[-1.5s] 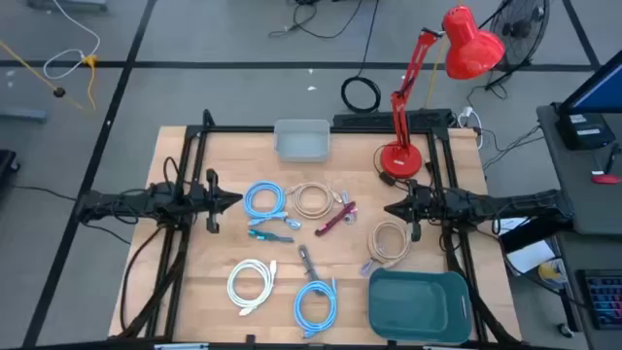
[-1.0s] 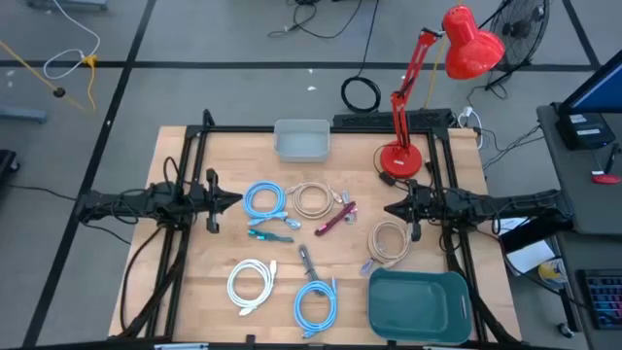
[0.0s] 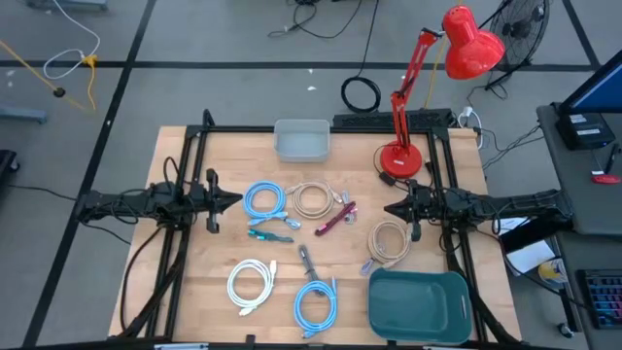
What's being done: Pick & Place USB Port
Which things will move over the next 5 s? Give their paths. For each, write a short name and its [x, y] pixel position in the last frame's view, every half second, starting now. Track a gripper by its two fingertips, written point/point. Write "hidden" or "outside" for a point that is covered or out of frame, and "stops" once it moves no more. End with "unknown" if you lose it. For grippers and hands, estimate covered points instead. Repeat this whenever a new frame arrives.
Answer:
robot's left gripper: [243, 197]/[243, 199] [243, 197]/[243, 199] [243, 197]/[243, 199] [237, 176]/[237, 177] [236, 176]/[236, 175] [228, 167]/[227, 167] [233, 172]/[233, 173] [249, 181]/[250, 182] stops
robot's right gripper: [384, 210]/[384, 210] [385, 210]/[385, 210] [394, 197]/[394, 197] [397, 181]/[397, 181] [399, 172]/[399, 172] [399, 172]/[399, 172] [399, 172]/[399, 172] [423, 150]/[423, 150] [342, 200]/[342, 198] [365, 217]/[364, 209] [382, 222]/[381, 210]

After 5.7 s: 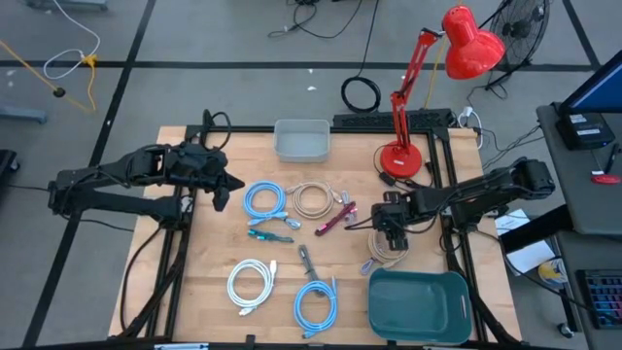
coiled beige cable: [390, 243] [389, 244] [389, 245] [382, 243] [375, 235] [367, 227] [387, 248] [405, 279] [417, 304] stops
small lavender USB cable: [372, 262] [372, 262] [372, 262] [364, 257] [363, 253] stops
robot's left gripper: [245, 184]/[246, 185] [245, 184]/[246, 185] [245, 183]/[246, 184] [246, 184]/[246, 185] [250, 191]/[250, 192] [250, 191]/[251, 192] [250, 191]/[250, 192] [249, 192]/[250, 193] [256, 200]/[256, 201] [258, 210]/[258, 210] [256, 213]/[256, 214]
robot's right gripper: [386, 231]/[385, 220] [388, 231]/[388, 221] [389, 229]/[389, 224] [384, 221]/[385, 219] [379, 216]/[379, 213] [373, 207]/[373, 205] [401, 232]/[402, 230] [427, 271]/[429, 269] [429, 281]/[430, 279] stops

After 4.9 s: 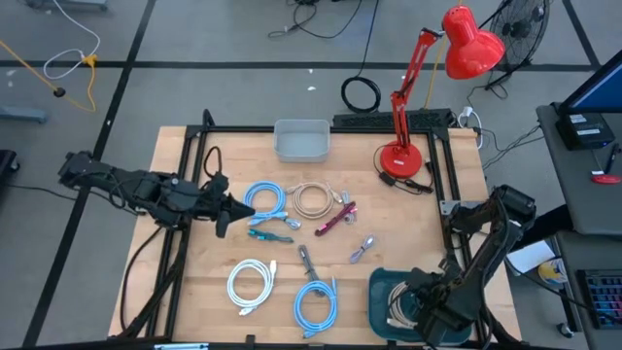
bundled maroon cable: [336, 219] [336, 219] [336, 219] [336, 219] [336, 219] [336, 219] [337, 219] [338, 221] [339, 223] [336, 221] [317, 176]
small white USB cable: [348, 207] [348, 207] [348, 207] [348, 207] [348, 207] hidden hidden hidden hidden hidden [358, 217]
robot's left gripper: [256, 212]/[256, 213] [255, 213]/[256, 214] [256, 201]/[256, 202] [259, 184]/[259, 185] [262, 182]/[262, 182] [260, 184]/[260, 185] [259, 190]/[259, 191] stops
robot's right gripper: [427, 284]/[430, 280] [427, 283]/[433, 275] [404, 251]/[410, 244] [371, 191]/[377, 183] [338, 184]/[343, 175] [331, 214]/[330, 206] [337, 221]/[335, 213] [336, 216]/[334, 208] [347, 225]/[345, 218] [341, 226]/[341, 223] [308, 175]/[309, 172]

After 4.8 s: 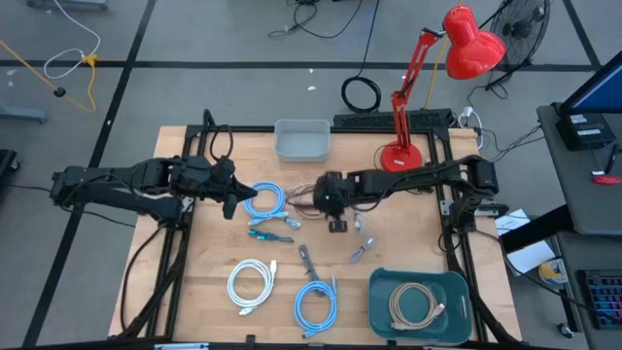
bundled maroon cable: [322, 209] [310, 125] [305, 127] [303, 140] [301, 150] stops
robot's left gripper: [258, 193]/[258, 194] [258, 193]/[258, 194] [258, 194]/[258, 195] [257, 201]/[257, 202] [256, 204]/[256, 205] [256, 203]/[256, 204] [257, 193]/[257, 194] [256, 194]/[256, 195] [256, 195]/[256, 196] [256, 195]/[257, 196] [255, 205]/[255, 207]
robot's right gripper: [321, 204]/[321, 202] [311, 129]/[312, 128] [305, 130]/[305, 129] [304, 147]/[304, 146] [304, 148]/[304, 146] [304, 142]/[305, 138] [303, 145]/[305, 140] [324, 203]/[326, 198] [361, 213]/[364, 210] [363, 218]/[366, 217] [347, 229]/[352, 227]

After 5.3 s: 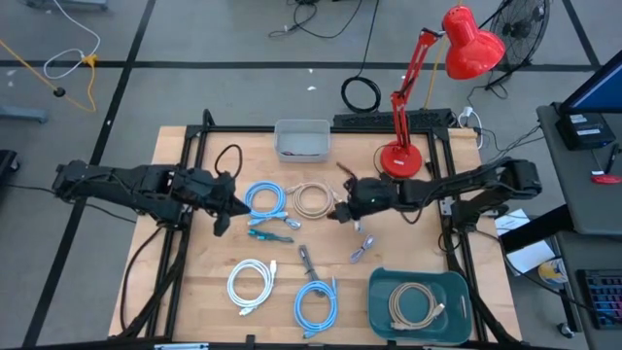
small white USB cable: [358, 217] [358, 217] [358, 217] [358, 217] [358, 217] [354, 218] [334, 214] [293, 194] [283, 167] [284, 154] [283, 164]
robot's left gripper: [251, 211]/[251, 213] [251, 213]/[251, 214] [251, 214]/[251, 215] [251, 214]/[251, 215] [250, 216]/[250, 217] [250, 215]/[250, 216] [250, 214]/[250, 215] [250, 214]/[250, 215] [250, 214]/[250, 215] [253, 198]/[253, 199] [271, 180]/[272, 182]
robot's right gripper: [325, 214]/[328, 214] [315, 193]/[316, 193] [358, 211]/[366, 210] [355, 214]/[365, 212] [353, 218]/[361, 216] [353, 217]/[355, 216] [332, 221]/[334, 220] [285, 193]/[286, 193] [281, 174]/[282, 174] [286, 145]/[286, 144] [281, 168]/[281, 168]

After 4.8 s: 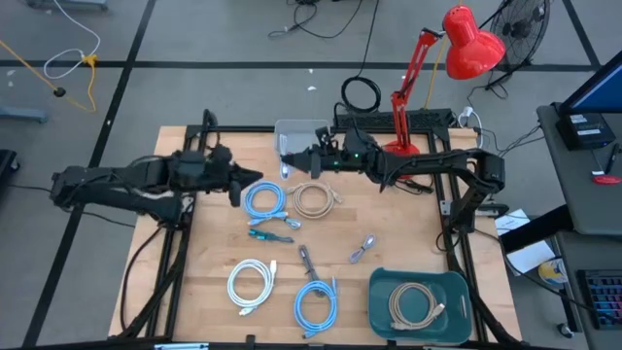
small white USB cable: [284, 157] [282, 176] [282, 176] [282, 177] [282, 177] [282, 177] [282, 177] [282, 178] [279, 176] [280, 161] [293, 138]
robot's left gripper: [265, 176]/[266, 177] [274, 174]/[274, 180] [276, 169]/[276, 174] [286, 170]/[286, 174] [285, 168]/[284, 173] [285, 173]/[284, 174] [285, 172]/[285, 173] [285, 172]/[284, 173] [283, 171]/[282, 172] [278, 152]/[278, 153] [297, 133]/[297, 135]
robot's right gripper: [282, 160]/[283, 159] [280, 178]/[280, 177] [280, 178]/[281, 177] [280, 179]/[280, 178] [280, 180]/[281, 179] [280, 179]/[281, 178] [280, 182]/[280, 181] [280, 183]/[280, 182] [285, 200]/[285, 196] [296, 226]/[297, 221] [323, 250]/[328, 243]

